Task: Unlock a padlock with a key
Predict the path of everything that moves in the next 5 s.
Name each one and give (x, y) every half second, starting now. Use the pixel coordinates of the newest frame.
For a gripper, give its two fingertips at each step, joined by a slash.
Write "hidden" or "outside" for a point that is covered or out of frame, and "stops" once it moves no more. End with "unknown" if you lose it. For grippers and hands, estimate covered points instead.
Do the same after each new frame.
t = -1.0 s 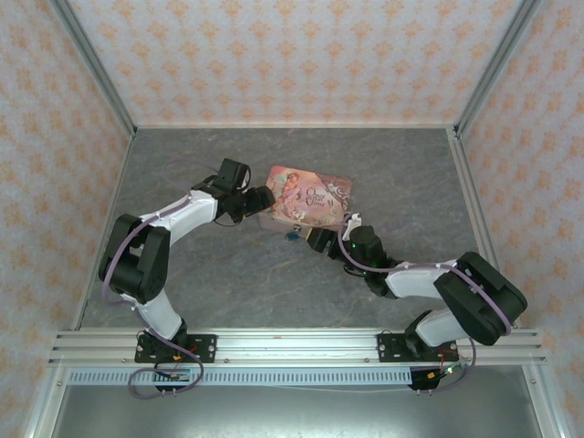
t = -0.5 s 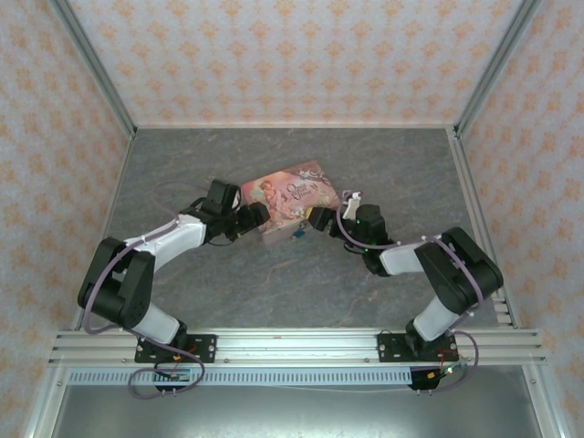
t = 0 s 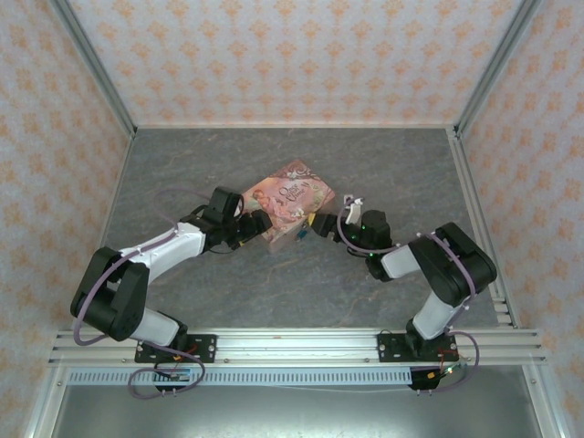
small blue padlock: (302, 233) (302, 233) (301, 233) hidden hidden (304, 235) (305, 235) (305, 233) (306, 227) (310, 218) (318, 211)
small silver key: (297, 239) (297, 239) (297, 238) (298, 239) (300, 240) (301, 242) (302, 241) (302, 239) (303, 233) (308, 224) (316, 217)
robot's right gripper: (307, 220)/(320, 216) (302, 229)/(312, 223) (294, 231)/(304, 225) (294, 233)/(301, 228) (297, 235)/(303, 230) (300, 233)/(303, 231) (303, 231)/(304, 231) (305, 228)/(305, 228) (305, 220)/(306, 220) (307, 214)/(307, 214) (319, 205)/(319, 205)

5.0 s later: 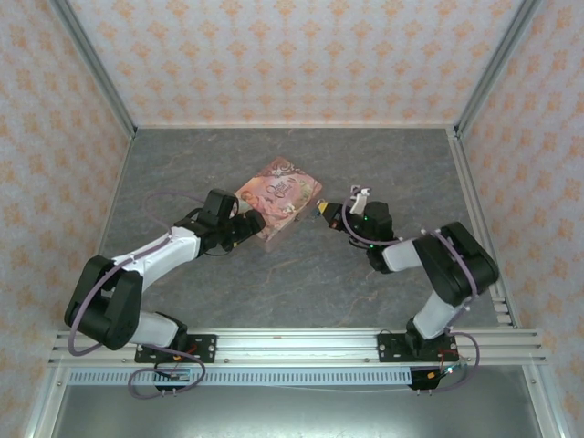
small blue padlock: (318, 211) (324, 239) (327, 263) (322, 273) stops
small silver key: (316, 217) (323, 246) (327, 270) (322, 281) stops
robot's left gripper: (243, 236)/(263, 224) (225, 226)/(252, 212) (216, 221)/(244, 210) (208, 231)/(237, 220) (204, 235)/(233, 224) (194, 232)/(224, 221) (165, 224)/(200, 213) (152, 223)/(188, 212) (159, 215)/(193, 208) (173, 206)/(207, 204) (173, 203)/(205, 200)
robot's right gripper: (318, 205)/(319, 205) (335, 225)/(335, 225) (321, 260)/(322, 260) (316, 267)/(316, 267) (313, 265)/(318, 263) (315, 246)/(325, 244) (359, 224)/(386, 221) (385, 218)/(421, 217) (394, 209)/(427, 210) (390, 198)/(422, 199) (390, 197)/(422, 197)

